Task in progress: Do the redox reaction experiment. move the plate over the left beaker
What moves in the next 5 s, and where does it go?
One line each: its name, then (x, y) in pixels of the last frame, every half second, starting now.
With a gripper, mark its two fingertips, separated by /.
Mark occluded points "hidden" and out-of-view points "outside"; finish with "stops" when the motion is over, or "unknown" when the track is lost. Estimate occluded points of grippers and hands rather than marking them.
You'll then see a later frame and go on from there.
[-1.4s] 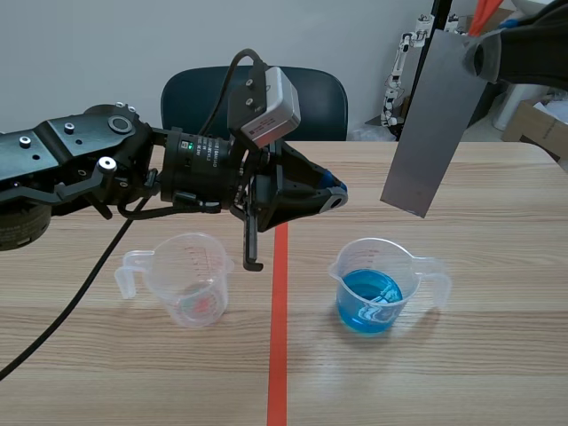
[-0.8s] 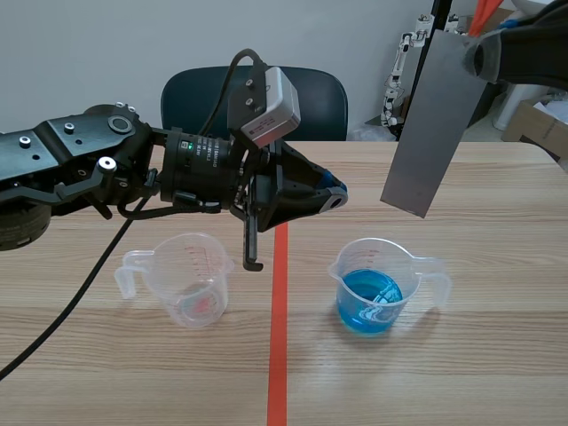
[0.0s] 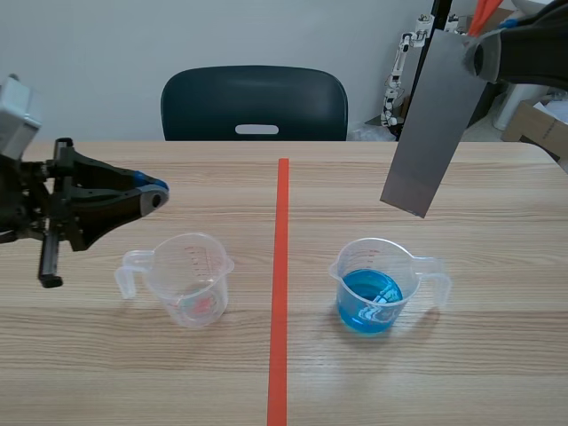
metal plate with orange ribbon: (433, 122) (403, 141) (354, 154) (275, 138) (187, 140) (144, 143) (144, 150) (152, 153) stops
robot's left gripper: (167, 195)/(167, 195) outside (3, 418)/(3, 418) outside (46, 405)/(46, 405) (49, 382)/(49, 382) (17, 364)/(90, 403) (26, 368)/(97, 405) stops
robot's right gripper: (480, 51)/(480, 51) (448, 90)/(448, 90) (374, 116)/(374, 116) (299, 72)/(300, 71) (191, 77)/(192, 77) (141, 73)/(142, 72) (145, 86)/(146, 86) stops

